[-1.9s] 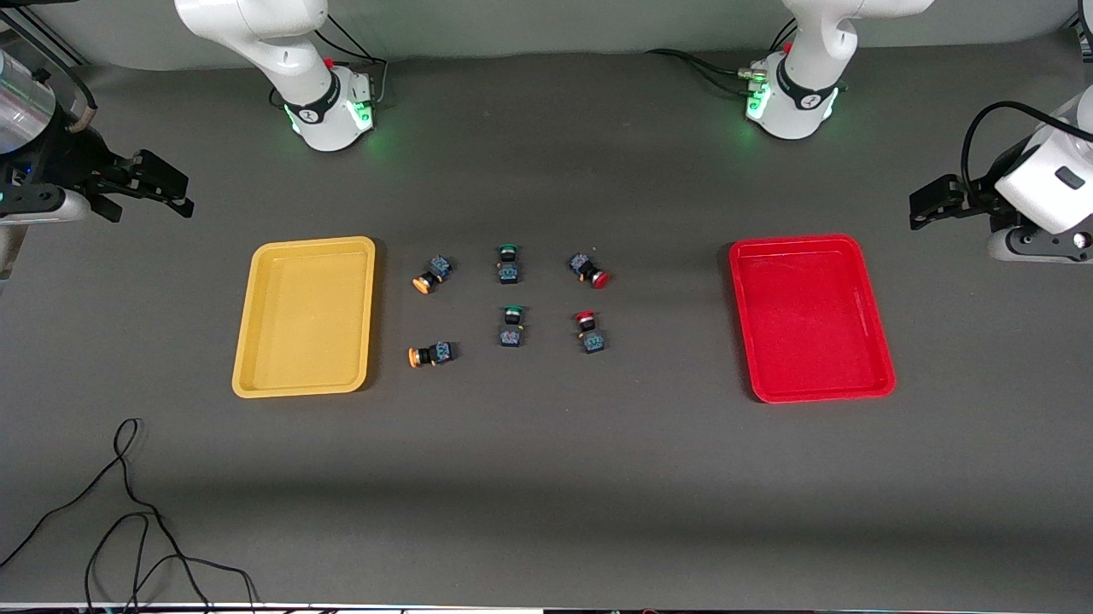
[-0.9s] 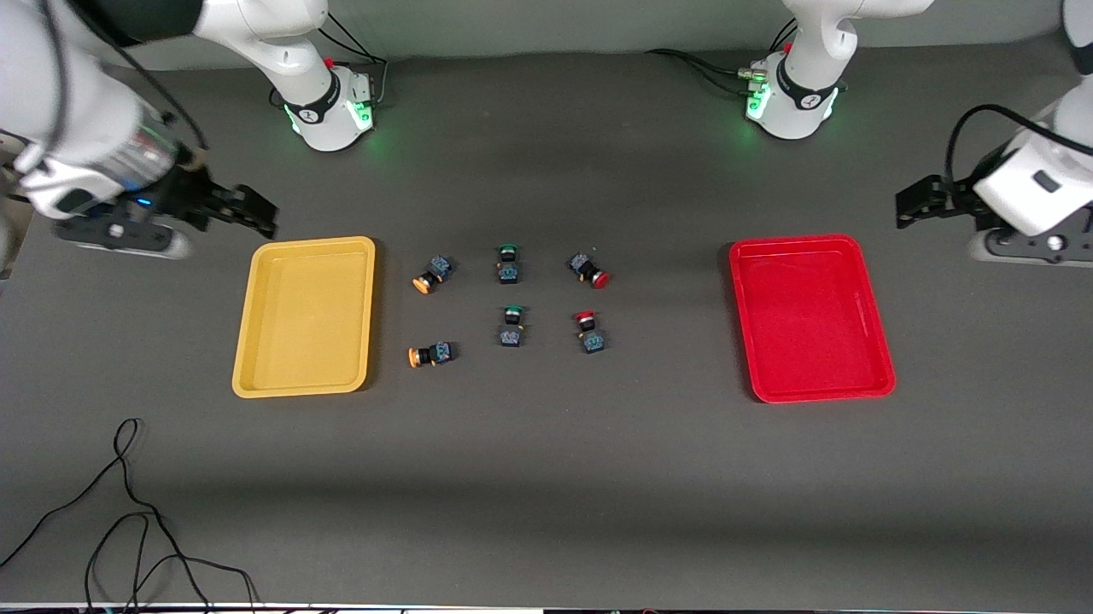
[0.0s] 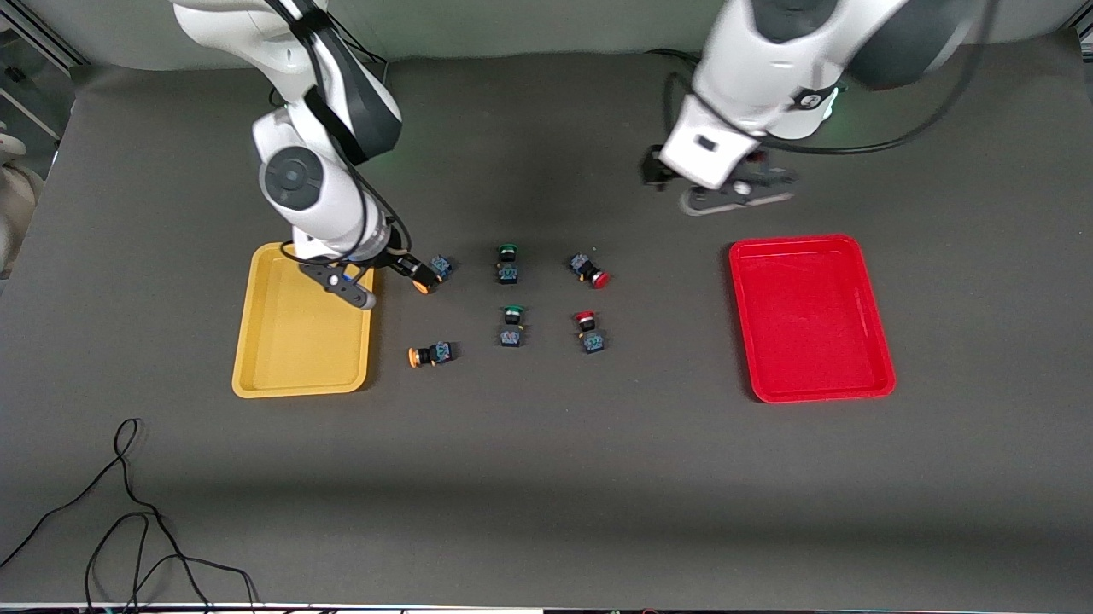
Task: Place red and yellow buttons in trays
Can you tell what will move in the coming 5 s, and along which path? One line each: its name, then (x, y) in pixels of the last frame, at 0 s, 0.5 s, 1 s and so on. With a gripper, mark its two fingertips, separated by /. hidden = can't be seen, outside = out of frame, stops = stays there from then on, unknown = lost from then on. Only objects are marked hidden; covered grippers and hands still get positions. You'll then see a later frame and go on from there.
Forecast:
yellow push button: (432, 275) (432, 275) (432, 275) (422, 278) (324, 280) (305, 286) (312, 295) (314, 297) (314, 297) hidden hidden
red push button: (589, 269) (589, 269) (589, 269) (589, 269) hidden hidden hidden hidden (740, 285) (765, 303) (781, 314)
robot's left gripper: (657, 187)/(718, 173) (583, 195)/(626, 159) (560, 229)/(597, 193) (567, 259)/(599, 228) (571, 279)/(601, 251) (577, 289)/(603, 264) (583, 287)/(594, 277) (619, 295)/(634, 287) (723, 296)/(740, 292) (783, 322)/(799, 321) (774, 324)/(815, 322)
robot's right gripper: (386, 254)/(426, 279) (407, 263)/(442, 284) (423, 267)/(450, 284) (421, 273)/(435, 282) (321, 276)/(337, 286) (300, 283)/(315, 293) (305, 289)/(321, 300) (282, 288)/(316, 312) (334, 310)/(364, 344) (399, 329)/(421, 366) (418, 335)/(438, 371)

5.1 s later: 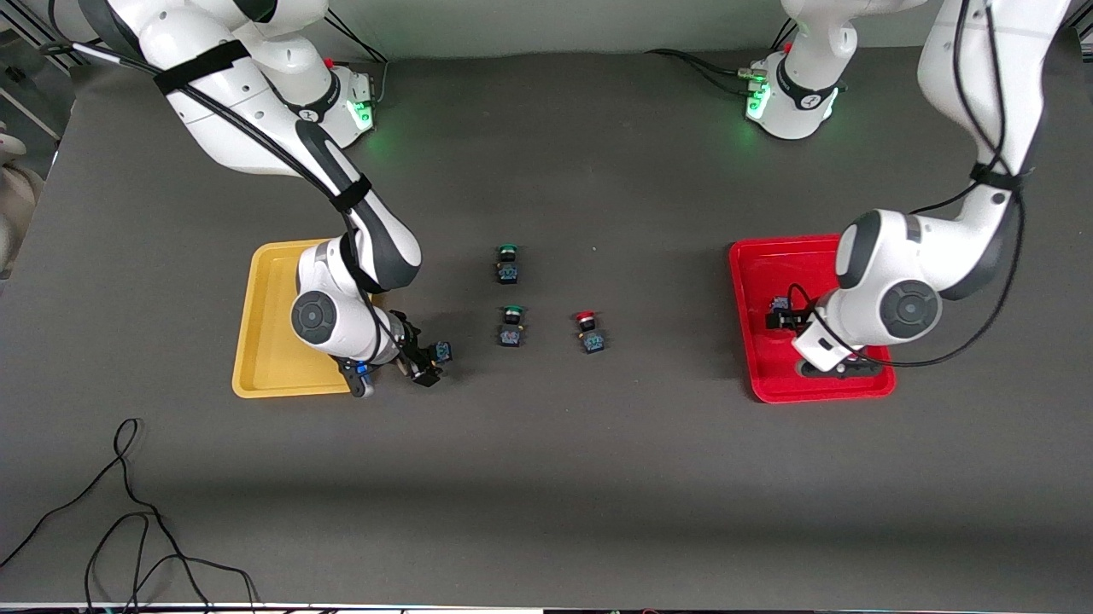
yellow push button: (430, 355) (427, 354) (391, 341) (334, 339) (320, 349) stops
red push button: (589, 331) (589, 331) (589, 331) hidden hidden hidden (798, 307) (826, 317) (831, 324) stops
robot's left gripper: (776, 323)/(822, 321) (715, 321)/(766, 314) (619, 332)/(669, 328) (572, 334)/(616, 327) (580, 340)/(611, 333) (607, 343)/(626, 338) (751, 324)/(773, 323) (824, 325)/(844, 326) (831, 320)/(879, 322) (909, 273)/(973, 275) (943, 231)/(1016, 235)
robot's right gripper: (419, 335)/(439, 371) (429, 345)/(441, 367) (383, 335)/(395, 352) (306, 334)/(319, 348) (309, 333)/(331, 355) (286, 338)/(316, 368) (240, 332)/(279, 355) (195, 315)/(247, 325) (150, 299)/(212, 301) (142, 290)/(210, 285) (134, 293)/(201, 285)

